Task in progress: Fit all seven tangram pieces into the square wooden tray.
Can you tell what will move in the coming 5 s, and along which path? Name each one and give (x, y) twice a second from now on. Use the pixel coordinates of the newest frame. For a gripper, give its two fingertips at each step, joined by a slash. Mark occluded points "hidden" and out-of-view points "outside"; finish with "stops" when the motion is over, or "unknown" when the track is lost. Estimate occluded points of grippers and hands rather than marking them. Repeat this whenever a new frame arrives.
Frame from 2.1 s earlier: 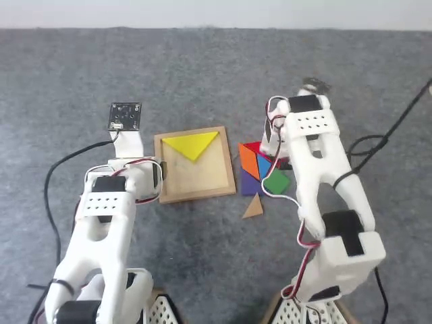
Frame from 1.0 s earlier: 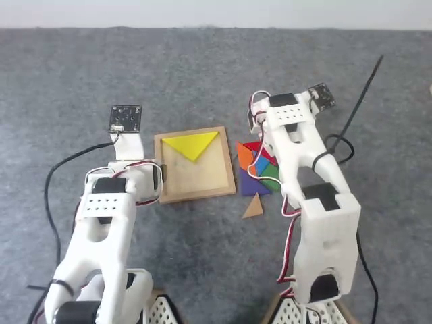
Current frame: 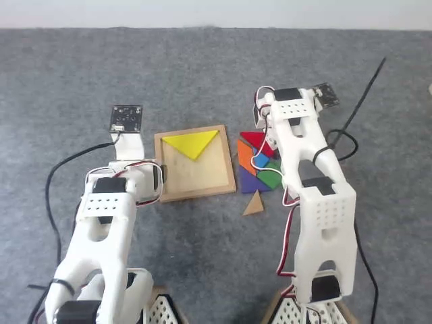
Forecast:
square wooden tray: (195, 163) (195, 163) (193, 164) (188, 165) (185, 167) (185, 167) (185, 167) (182, 168) (169, 172) stops
large yellow triangle: (191, 143) (191, 143) (188, 144) (182, 145) (180, 146) (180, 146) (180, 146) (177, 147) (163, 151) stops
large red triangle: (266, 141) (260, 148) (252, 146) (245, 147) (232, 157) (232, 157) (228, 156) (213, 156) (201, 157) (194, 166) (193, 167)
orange parallelogram: (246, 158) (242, 161) (238, 164) (234, 167) (235, 184) stops
small blue triangle: (260, 161) (256, 169) (253, 172) stops
purple triangle: (250, 184) (246, 189) (246, 190) (241, 192) (242, 210) stops
small tan triangle: (254, 206) (254, 207) (254, 207) (254, 207) (261, 229) stops
left gripper: (140, 182)/(134, 182) (141, 182)/(134, 182) (141, 182)/(134, 182) (141, 182)/(134, 182) (141, 182)/(134, 182) (136, 182)/(129, 182) (125, 183)/(119, 183) (124, 184)/(117, 184) (124, 184)/(117, 184) (122, 184)/(115, 185) (113, 186)/(106, 187)
right gripper: (286, 150)/(271, 136) (288, 146)/(273, 136) (279, 146)/(266, 136) (274, 146)/(265, 137) (269, 144)/(254, 132) (253, 151)/(235, 138) (261, 153)/(243, 139) (236, 156)/(217, 144) (227, 154)/(207, 148) (249, 144)/(229, 139) (220, 151)/(200, 153)

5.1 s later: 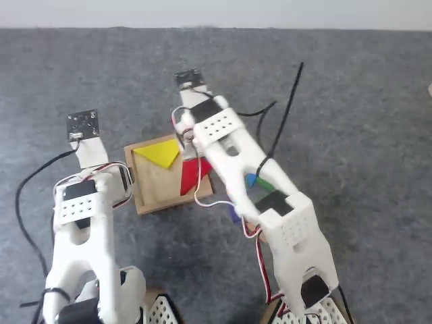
large red triangle: (193, 167) (194, 167) (196, 166) (196, 166) (196, 166) (196, 166) (193, 168) (182, 174) stops
left gripper: (111, 186)/(104, 188) (111, 186)/(104, 188) (111, 186)/(104, 188) (111, 186)/(104, 188) (111, 186)/(104, 188) (111, 186)/(104, 188) (111, 186)/(104, 188) (117, 186)/(108, 187) (147, 184)/(131, 183) (186, 174)/(161, 171) (202, 167)/(172, 165)
right gripper: (212, 154)/(191, 157) (192, 165)/(173, 172) (239, 136)/(217, 139) (249, 138)/(226, 144) (218, 160)/(197, 168) (228, 157)/(207, 165) (233, 159)/(212, 165) (224, 163)/(204, 172) (236, 164)/(216, 173) (249, 180)/(228, 188) (244, 189)/(224, 195)

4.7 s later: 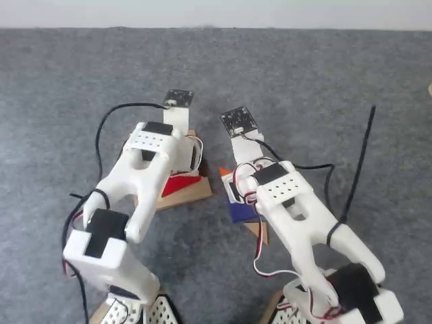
large yellow triangle: (161, 152) (161, 152) (162, 151) (162, 151) (163, 151) (160, 152) (157, 154) (153, 156) stops
large red triangle: (182, 174) (182, 174) (182, 174) (179, 174) (177, 174) (176, 170) (177, 163) (177, 156) stops
left gripper: (203, 169)/(174, 166) (202, 167)/(172, 165) (194, 173)/(162, 169) (195, 178)/(164, 174) (196, 183)/(165, 178) (188, 184)/(162, 180) (175, 183)/(156, 180) (162, 182)/(150, 180) (127, 180)/(119, 181) (114, 188)/(106, 190) (141, 190)/(115, 192)
right gripper: (254, 188)/(234, 195) (242, 190)/(220, 193) (238, 192)/(217, 194) (235, 197)/(214, 197) (231, 201)/(211, 201) (229, 202)/(209, 202) (229, 202)/(210, 202) (229, 202)/(210, 202) (229, 201)/(209, 202) (224, 183)/(204, 191) (222, 169)/(203, 179)

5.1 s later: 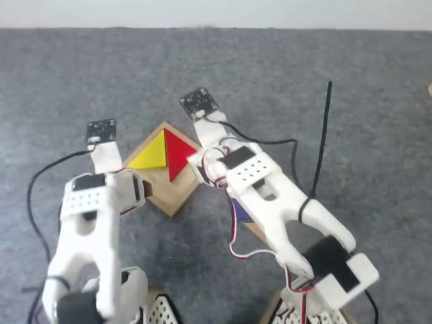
square wooden tray: (169, 169) (167, 169) (178, 157) (207, 176) (206, 178) (206, 178) (198, 176) (189, 174) (182, 177) (182, 178) (179, 178)
large yellow triangle: (152, 156) (152, 155) (167, 140) (201, 156) (200, 158) (200, 158) (194, 156) (187, 153) (180, 155) (180, 156) (177, 157)
large red triangle: (178, 155) (177, 155) (190, 145) (221, 169) (219, 171) (219, 171) (212, 170) (204, 169) (197, 170) (196, 171) (193, 172)
orange parallelogram: hidden (233, 185) (240, 187) (244, 188) hidden hidden hidden hidden hidden hidden hidden
left gripper: (148, 190)/(117, 192) (150, 186)/(121, 190) (150, 186)/(121, 189) (150, 186)/(121, 189) (150, 186)/(121, 189) (180, 170)/(150, 172) (172, 165)/(147, 166) (165, 159)/(144, 160) (155, 155)/(139, 156) (146, 164)/(132, 164) (113, 180)/(103, 182)
right gripper: (222, 166)/(203, 177) (216, 161)/(200, 169) (229, 156)/(217, 161) (252, 171)/(242, 178) (238, 188)/(227, 196) (237, 197)/(227, 206) (232, 192)/(223, 200) (228, 186)/(218, 194) (223, 184)/(213, 192) (216, 185)/(205, 194) (210, 187)/(195, 201)

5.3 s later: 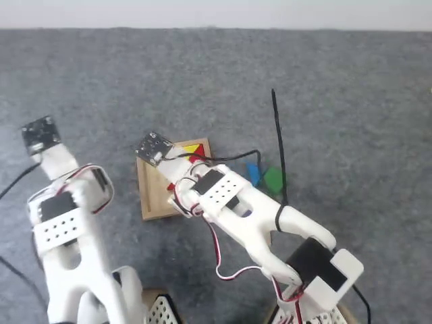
square wooden tray: (177, 179) (177, 179) (177, 179) (183, 171) (189, 164) (191, 161) stops
large yellow triangle: (175, 157) (175, 157) (175, 157) (178, 151) (182, 145) stops
large red triangle: (192, 172) (192, 172) (192, 172) (201, 163) (210, 154) (214, 149) (215, 147) (215, 146) (212, 147) (200, 157) (188, 167)
right gripper: (207, 189)/(190, 205) (196, 170)/(171, 200) (198, 158)/(175, 196) (210, 139)/(188, 183) (223, 121)/(200, 169) (227, 121)/(209, 162) (226, 134)/(214, 159) (224, 145)/(215, 159) (221, 154)/(209, 161) (223, 156)/(209, 167) (224, 158)/(209, 173)

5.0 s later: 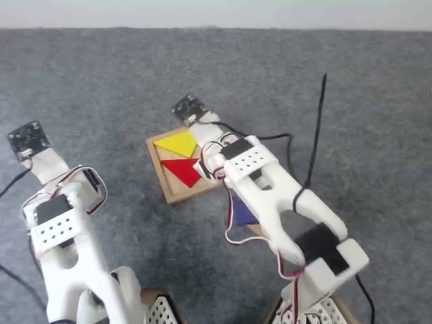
square wooden tray: (191, 161) (191, 161) (191, 163) (190, 163) (183, 165) (172, 167) (166, 170) (165, 171) stops
large yellow triangle: (183, 142) (183, 142) (185, 142) (184, 143) (182, 144) (178, 147) (175, 149) stops
large red triangle: (188, 167) (187, 167) (186, 168) (178, 166) (167, 164) (153, 161) (146, 160) (143, 160) stops
left gripper: (85, 191)/(79, 195) (85, 191)/(79, 195) (85, 191)/(79, 195) (85, 191)/(79, 195) (85, 191)/(79, 195) (85, 191)/(79, 195) (85, 193)/(79, 197) (84, 196)/(78, 200) (83, 199)/(77, 203) (108, 175)/(92, 176) (134, 161)/(108, 157)
right gripper: (224, 158)/(209, 173) (214, 156)/(203, 174) (202, 161)/(198, 181) (197, 158)/(194, 175) (188, 159)/(183, 175) (173, 159)/(165, 174) (166, 154)/(157, 169) (165, 145)/(154, 160) (165, 136)/(152, 151) (286, 146)/(272, 154) (313, 182)/(298, 188)

